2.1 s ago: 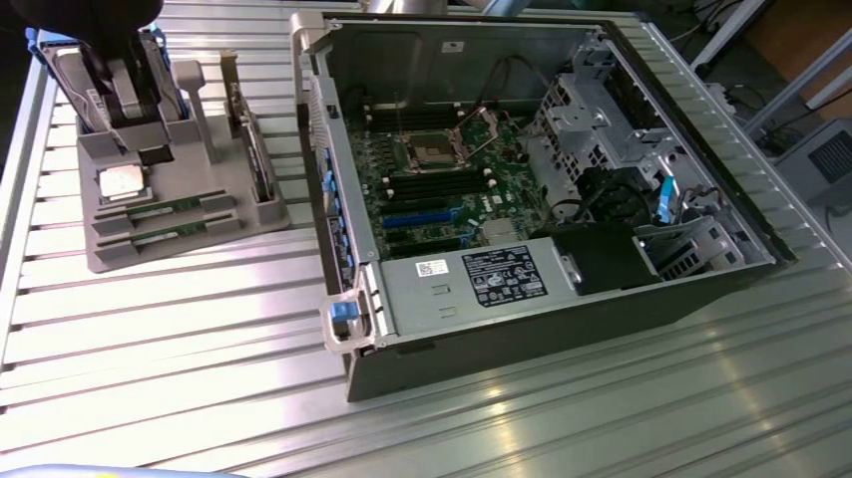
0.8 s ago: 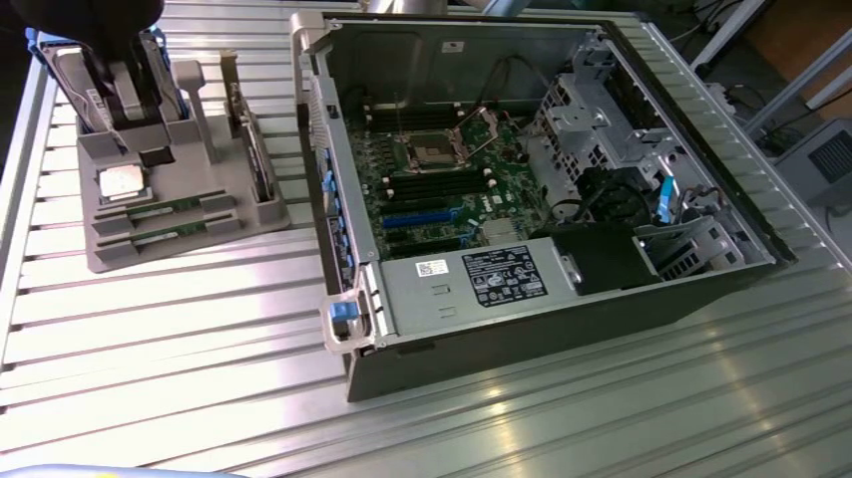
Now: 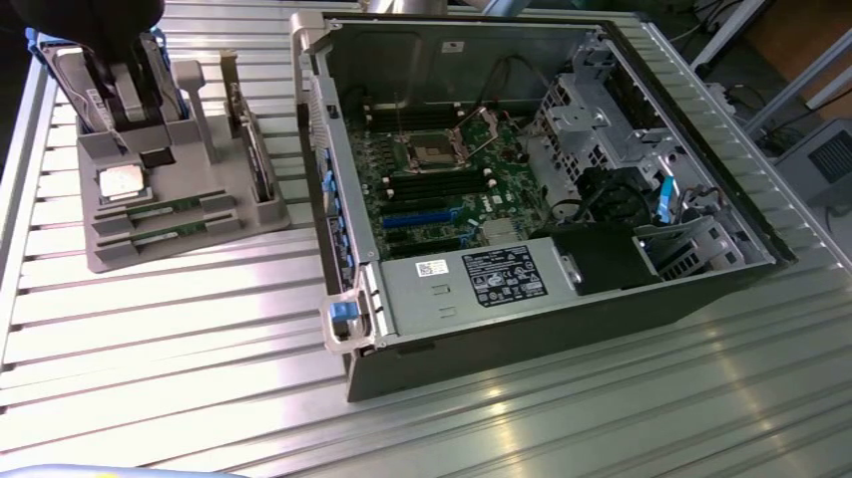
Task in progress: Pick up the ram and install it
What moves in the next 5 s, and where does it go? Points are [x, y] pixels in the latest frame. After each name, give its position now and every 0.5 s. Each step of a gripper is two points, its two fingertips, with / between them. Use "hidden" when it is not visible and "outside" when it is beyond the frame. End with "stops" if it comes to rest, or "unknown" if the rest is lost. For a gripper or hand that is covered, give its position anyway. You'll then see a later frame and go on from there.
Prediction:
black robot gripper: [158, 166]/[148, 137] [159, 168]/[148, 138] [159, 169]/[149, 140] [160, 171]/[150, 142] [161, 174]/[151, 145] [162, 177]/[152, 147] [164, 178]/[153, 149] [165, 179]/[154, 150] [166, 182]/[155, 153] stops

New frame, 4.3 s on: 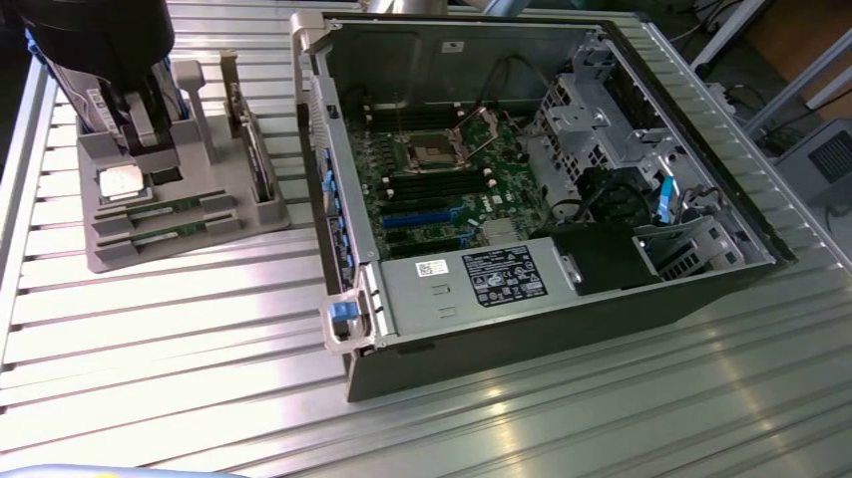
black robot gripper: [166, 183]/[156, 154] [167, 185]/[157, 156] [169, 187]/[158, 158] [170, 190]/[159, 160] [170, 192]/[160, 162] [170, 194]/[159, 165] [170, 196]/[159, 167] stops

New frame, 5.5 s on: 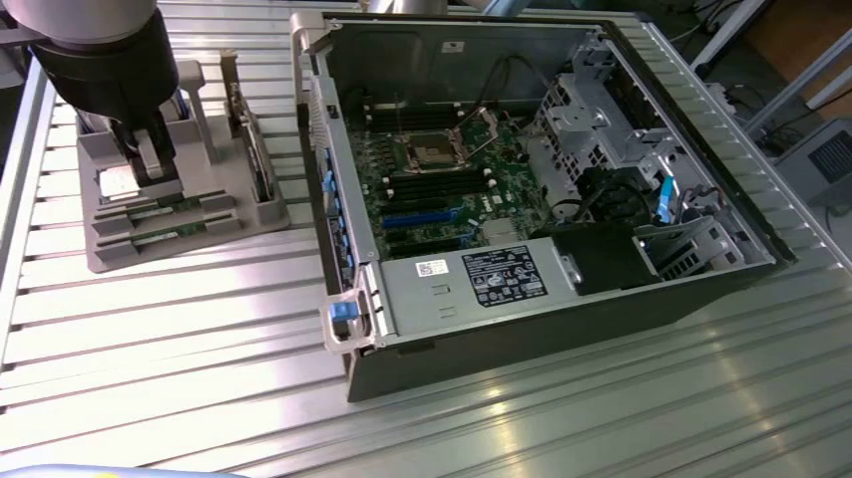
black robot gripper: [170, 204]/[160, 175] [171, 206]/[160, 177] [172, 208]/[161, 179] [172, 209]/[161, 180] [171, 212]/[160, 183] [169, 216]/[159, 187] [171, 221]/[160, 192] [173, 225]/[162, 196] [174, 228]/[164, 199] [176, 231]/[165, 202] [178, 234]/[167, 205]

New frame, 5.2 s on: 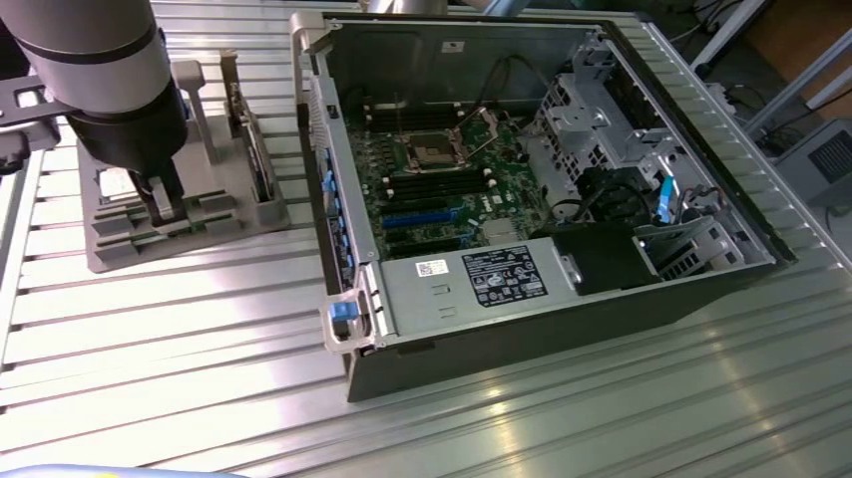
black robot gripper: [178, 235]/[168, 206] [177, 236]/[167, 207] [176, 237]/[166, 208] [175, 239]/[165, 211] [174, 241]/[164, 216] stops

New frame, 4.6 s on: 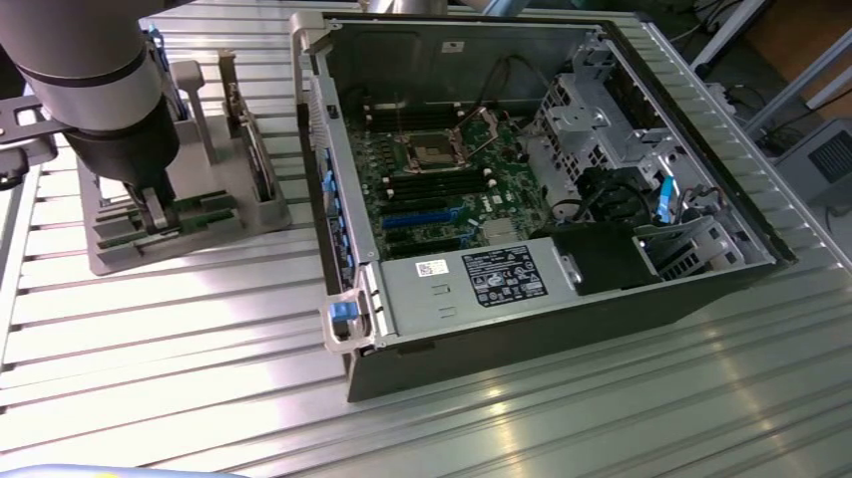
green RAM stick: [166, 232] [166, 231] [165, 229] [165, 229] [164, 228] [164, 228] [164, 227] [162, 224] [161, 222] [159, 219] [156, 214]
black robot gripper: [166, 228]/[164, 223] [166, 227]/[163, 221] [165, 225]/[162, 220] [165, 225]/[162, 220] [164, 224]/[162, 219] [164, 224]/[161, 218] [164, 223]/[161, 218] [162, 220]/[159, 215] [161, 218]/[158, 213] [159, 215]/[157, 210] [158, 210]/[155, 205]

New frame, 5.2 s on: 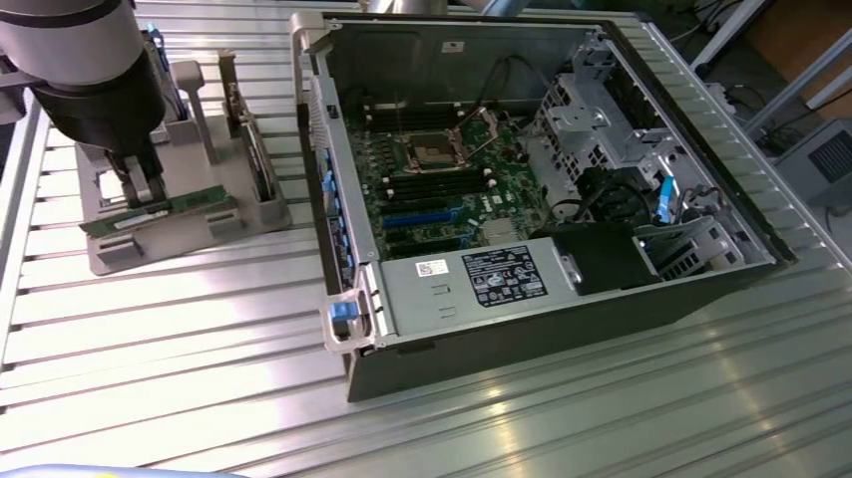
green RAM stick: [154, 212] [153, 211] [151, 208] [149, 206] [148, 203] [147, 201] [146, 200] [145, 197] [143, 195] stops
black robot gripper: [157, 208]/[154, 203] [156, 207]/[153, 202] [155, 204]/[152, 199] [153, 202]/[151, 197] [152, 200]/[149, 195] [151, 199]/[148, 194] [150, 197]/[147, 192] [149, 195]/[146, 189] [147, 193]/[145, 187] stops

